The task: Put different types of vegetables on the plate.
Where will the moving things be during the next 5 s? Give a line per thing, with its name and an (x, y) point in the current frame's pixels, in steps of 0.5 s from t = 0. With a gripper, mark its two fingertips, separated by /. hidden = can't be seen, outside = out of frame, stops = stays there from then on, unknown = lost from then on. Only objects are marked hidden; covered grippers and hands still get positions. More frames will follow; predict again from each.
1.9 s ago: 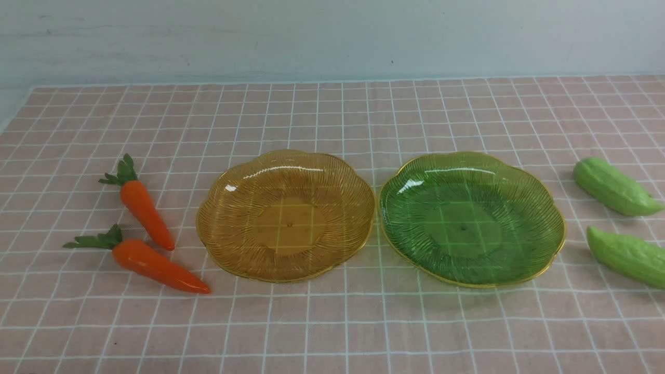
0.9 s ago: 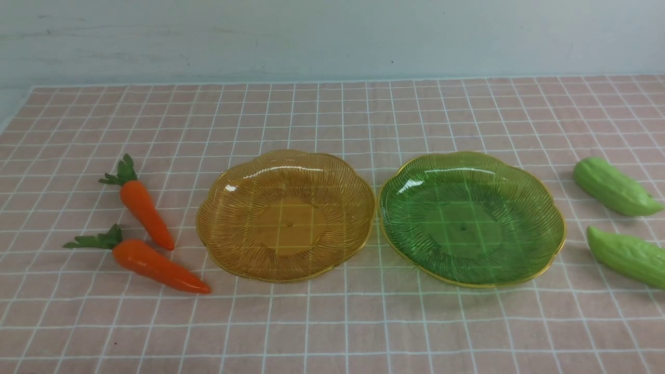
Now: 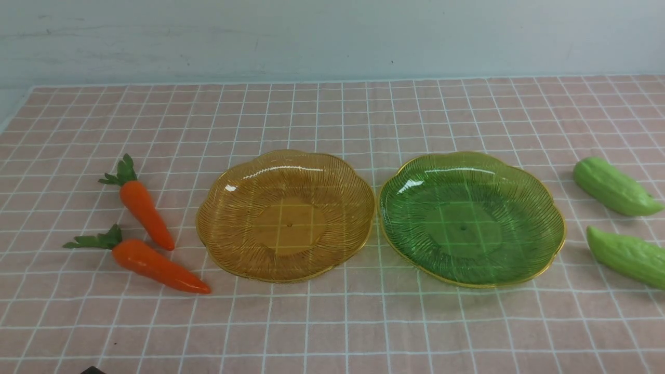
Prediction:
green bitter gourd: (632, 258) (632, 258) (632, 258) (632, 258) (636, 252) (627, 202) (505, 206) stops
green bitter gourd: (615, 188) (615, 188) (615, 188) (615, 188) (615, 188) (615, 188) (615, 188) (616, 187) (613, 174) (496, 176) (445, 233)
left gripper: outside (105, 351)/(91, 335) (112, 373)/(112, 347) (114, 373)/(113, 350) (112, 373)/(112, 352) (112, 373)/(112, 352) (112, 373)/(112, 352) (112, 373)/(112, 352) (112, 373)/(112, 352) (104, 370)/(109, 340) (110, 331)/(125, 292)
right gripper: outside outside (657, 236)/(664, 223) (611, 244)/(663, 224) (621, 275)/(659, 247) (605, 214)/(654, 197) (498, 211)/(547, 195) (559, 208)/(600, 190) (603, 193)/(638, 173) (486, 197)/(524, 177) (447, 199)/(502, 183)

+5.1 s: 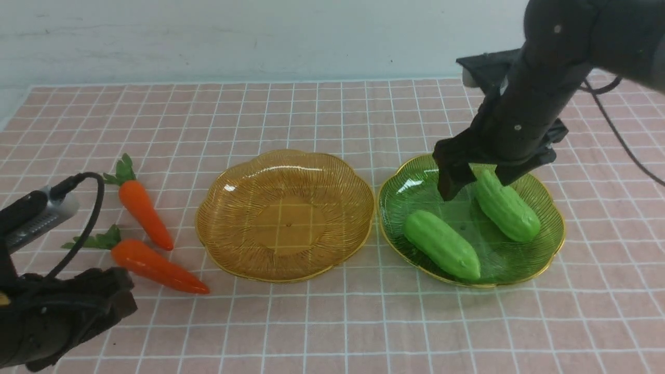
large orange carrot: (148, 263) (148, 263) (147, 249) (169, 221) (268, 212) (287, 210) stops
slim orange carrot: (140, 205) (140, 205) (140, 205) (140, 205) (140, 205) (170, 205) (208, 206) (245, 207) stops
left gripper: (112, 322)/(129, 280) (124, 294)/(162, 252) (135, 278)/(166, 250) (142, 240)/(177, 224) (176, 196)/(224, 177) (193, 196)/(241, 179) (205, 208)/(249, 194) (218, 220)/(258, 209) (219, 223)/(261, 213) (223, 221)/(256, 214) (223, 207)/(246, 202)
right gripper: (446, 197)/(505, 182) (467, 187)/(523, 173) (467, 187)/(523, 174) (467, 190)/(522, 175) (468, 192)/(522, 175) (482, 190)/(528, 175) (500, 187)/(536, 175) (517, 184)/(544, 175) (620, 274)/(614, 214) (636, 293)/(621, 208) outside

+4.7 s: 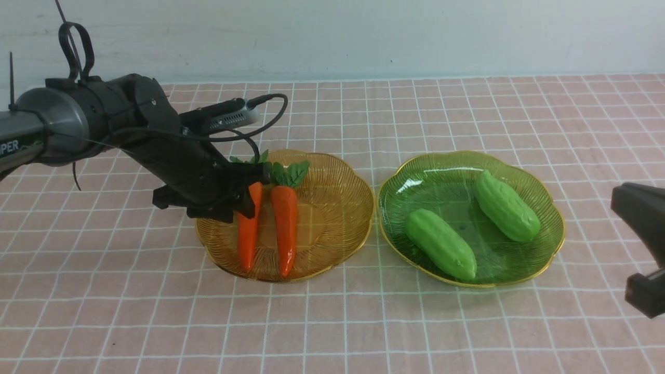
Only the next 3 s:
left gripper: (226, 219)/(253, 214) (221, 196)/(241, 192) (177, 173)/(195, 168) (43, 169)/(63, 152) (65, 366)/(61, 317) (59, 355)/(71, 330) outside

